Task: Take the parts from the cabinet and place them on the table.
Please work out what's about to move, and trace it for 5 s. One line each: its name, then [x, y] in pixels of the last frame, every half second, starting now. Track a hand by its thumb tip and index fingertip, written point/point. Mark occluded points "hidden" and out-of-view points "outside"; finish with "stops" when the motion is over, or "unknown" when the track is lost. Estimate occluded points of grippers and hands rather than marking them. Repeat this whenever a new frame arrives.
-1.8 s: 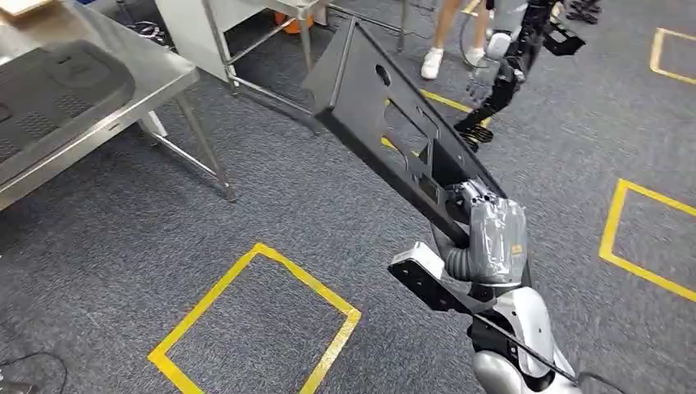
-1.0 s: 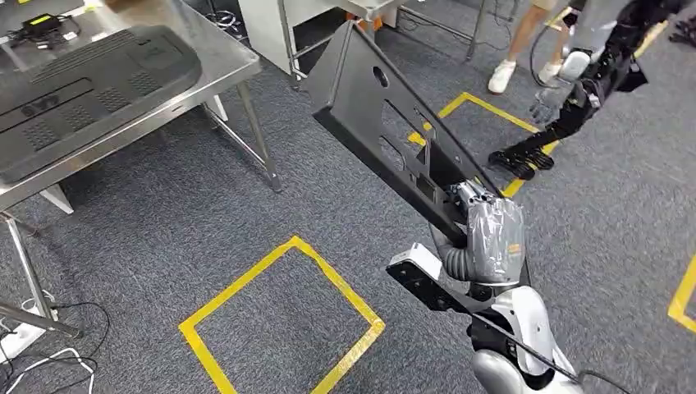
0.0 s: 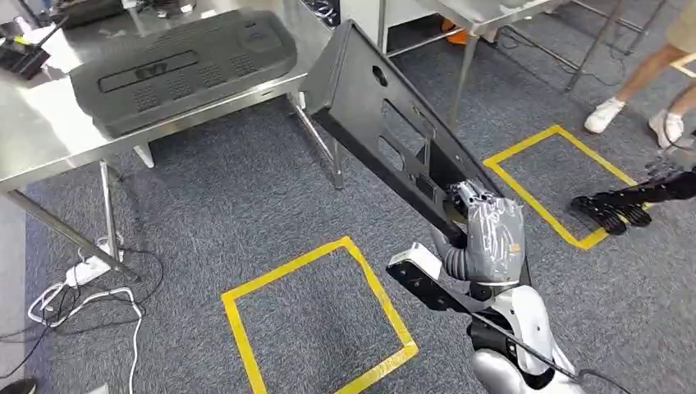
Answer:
black plastic license plate holder: [425, 167] [431, 168] [426, 166] [431, 167] [435, 164] [444, 158] [449, 155] [444, 155] [442, 154] [440, 157] [440, 160]
right robot hand: [428, 201]/[448, 192] [434, 203]/[454, 192] [430, 201]/[450, 190] [435, 202]/[455, 191] [438, 202]/[458, 190] [442, 202]/[463, 189] [444, 201]/[467, 189] [440, 200]/[462, 189] stops

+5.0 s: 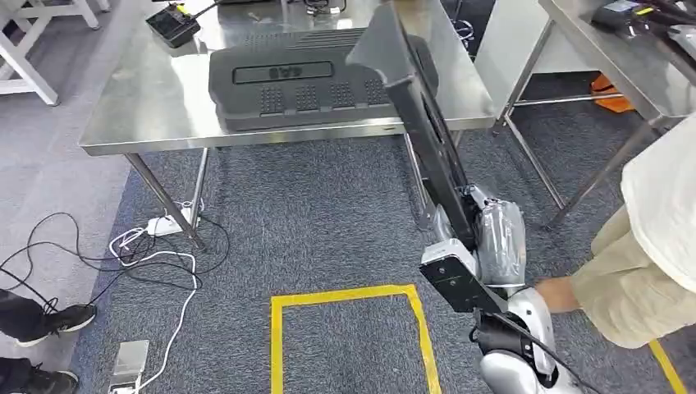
black plastic license plate holder: [440, 160] [433, 159] [436, 164] [434, 164] [431, 164] [428, 164] [438, 169] [433, 167] [448, 159] [448, 148] [453, 144]
right robot hand: [437, 205]/[461, 193] [430, 202]/[452, 192] [433, 207]/[455, 197] [430, 207]/[452, 197] [428, 207]/[450, 196] [425, 207]/[448, 196] [433, 212]/[457, 201] [429, 211]/[452, 200] [443, 204]/[467, 193] [446, 195]/[469, 183] [450, 192]/[473, 180]

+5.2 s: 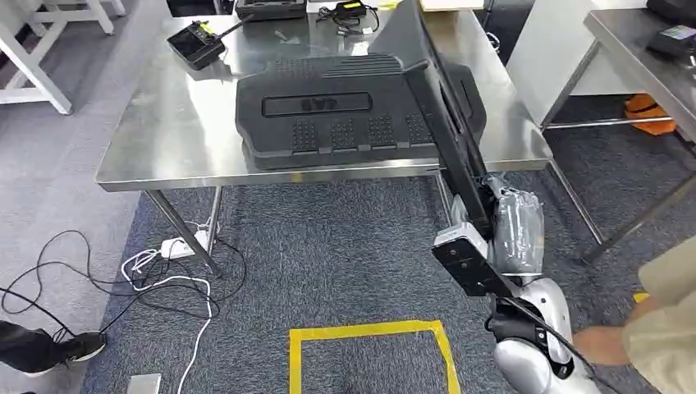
black plastic license plate holder: [459, 145] [442, 140] [452, 143] [440, 139] [442, 137] [444, 135] [447, 133] [450, 131] [443, 110] [431, 95] [413, 90]
right robot hand: [455, 193]/[478, 181] [439, 188]/[462, 176] [449, 192]/[473, 180] [438, 187]/[461, 176] [439, 187]/[462, 175] [440, 186]/[463, 174] [443, 183]/[466, 171] [446, 181]/[469, 169] [440, 161]/[464, 145] [429, 145]/[453, 127] [412, 136]/[435, 118]

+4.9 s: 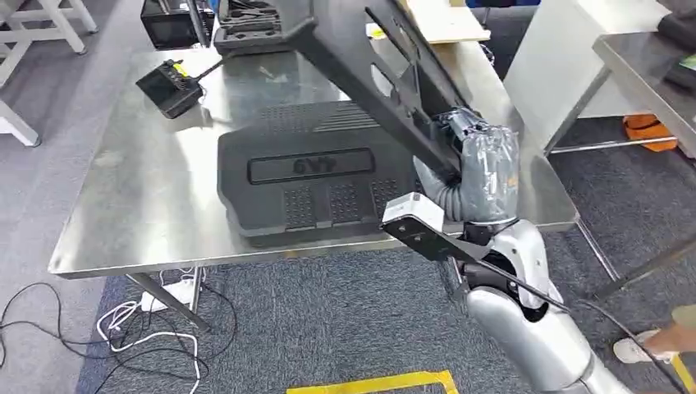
black plastic license plate holder: [415, 90] [405, 89] [388, 87] [391, 92] [387, 92] [389, 94] [373, 94] [375, 95] [375, 104] [372, 113] [370, 138]
right robot hand: [413, 137]/[437, 119] [406, 132]/[428, 113] [388, 128]/[412, 112] [392, 133]/[416, 116] [386, 131]/[410, 115] [388, 133]/[413, 117] [376, 134]/[398, 118] [375, 134]/[396, 119] [372, 138]/[387, 118] [368, 144]/[376, 118] [360, 162]/[366, 138]

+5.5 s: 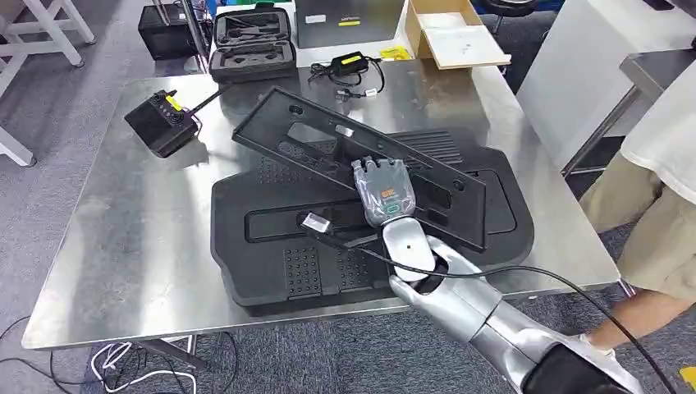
black plastic license plate holder: [368, 167] [365, 184] [362, 190] [362, 190] [362, 190] [362, 190] [362, 190] [362, 190] [367, 192] [367, 191] [362, 188]
right robot hand: [351, 184]/[356, 163] [345, 199]/[353, 178] [336, 214]/[345, 171] [340, 236]/[348, 183] [325, 233]/[341, 171] [317, 217]/[339, 146] [317, 207]/[347, 125] [374, 234]/[437, 121] [430, 217]/[536, 119] [446, 190]/[564, 116] [451, 186]/[564, 118]

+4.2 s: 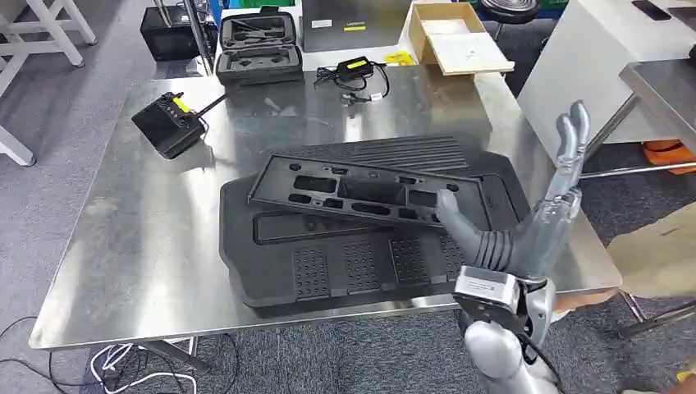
black plastic license plate holder: [370, 193] [365, 190] [360, 187] [351, 181] [345, 171] [346, 158] [338, 145] [344, 132] [340, 121] [336, 110] [341, 99]
right robot hand: [443, 193]/[564, 115] [448, 189]/[564, 117] [453, 184]/[564, 119] [450, 182]/[557, 118] [448, 182]/[551, 117] [452, 183]/[556, 118] [447, 183]/[548, 118] [445, 187]/[546, 123] [440, 196]/[535, 132] [443, 207]/[538, 145] [448, 207]/[544, 145]

